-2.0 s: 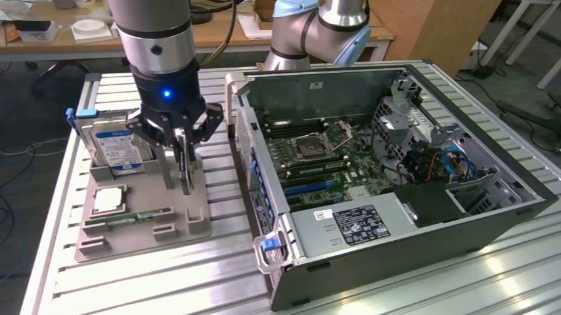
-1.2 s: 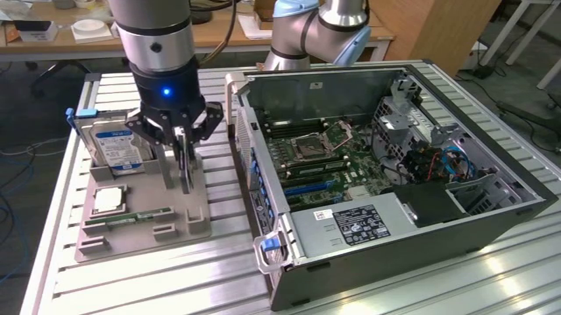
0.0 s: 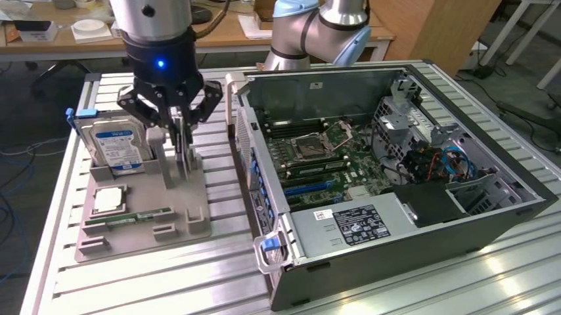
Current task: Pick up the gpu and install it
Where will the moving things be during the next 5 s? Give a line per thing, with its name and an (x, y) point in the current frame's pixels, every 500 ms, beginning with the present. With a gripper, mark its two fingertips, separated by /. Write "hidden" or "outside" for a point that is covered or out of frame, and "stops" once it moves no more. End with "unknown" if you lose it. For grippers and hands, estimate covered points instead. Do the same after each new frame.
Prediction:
graphics card: (181, 145) (180, 136) (178, 123) (175, 109) (173, 94) (172, 91) (172, 92) (184, 92) (202, 91) (219, 91) (236, 90)
gripper: (189, 142)/(177, 144) (187, 135)/(176, 136) (185, 123)/(173, 124) (183, 111)/(171, 112) (181, 99)/(168, 100) (181, 94)/(167, 95) (181, 98)/(167, 99) (190, 97)/(177, 98) (207, 97)/(194, 98) (224, 96)/(211, 97) (240, 96)/(228, 96)

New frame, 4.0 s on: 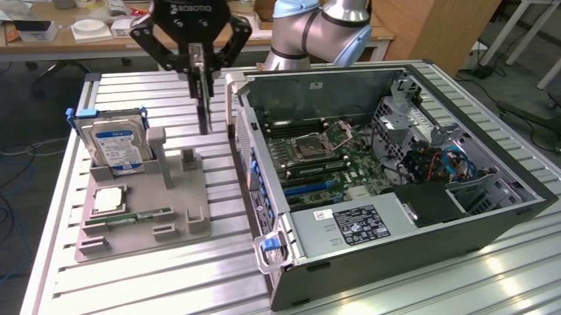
graphics card: (202, 91) (219, 91) (236, 90) (254, 90) (275, 89) (291, 89) (305, 89) (314, 89) (324, 89) (334, 89) (343, 89)
gripper: (207, 97)/(194, 98) (224, 96)/(211, 97) (240, 96)/(228, 96) (253, 95)/(242, 96) (267, 94)/(256, 95) (289, 93)/(278, 94) (303, 92)/(292, 93) (313, 92)/(302, 93) (323, 92)/(313, 93) (333, 92)/(323, 93) (343, 92)/(333, 92)

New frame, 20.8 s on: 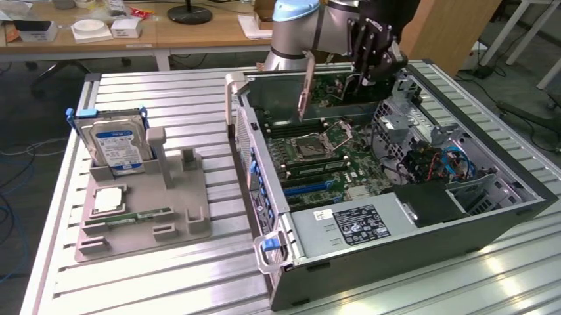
graphics card: (348, 89) (347, 94) (345, 98) (344, 104) (342, 107) (341, 109) (339, 111) (338, 114) (338, 118) (338, 121) (336, 124)
gripper: (354, 90)/(359, 96) (353, 93)/(357, 100) (351, 98)/(356, 104) (350, 103)/(355, 109) (350, 107)/(354, 113) (349, 109)/(353, 115) (347, 110)/(351, 116) (346, 113)/(350, 120) (347, 118)/(350, 124) (347, 120)/(351, 127) (346, 123)/(350, 129)

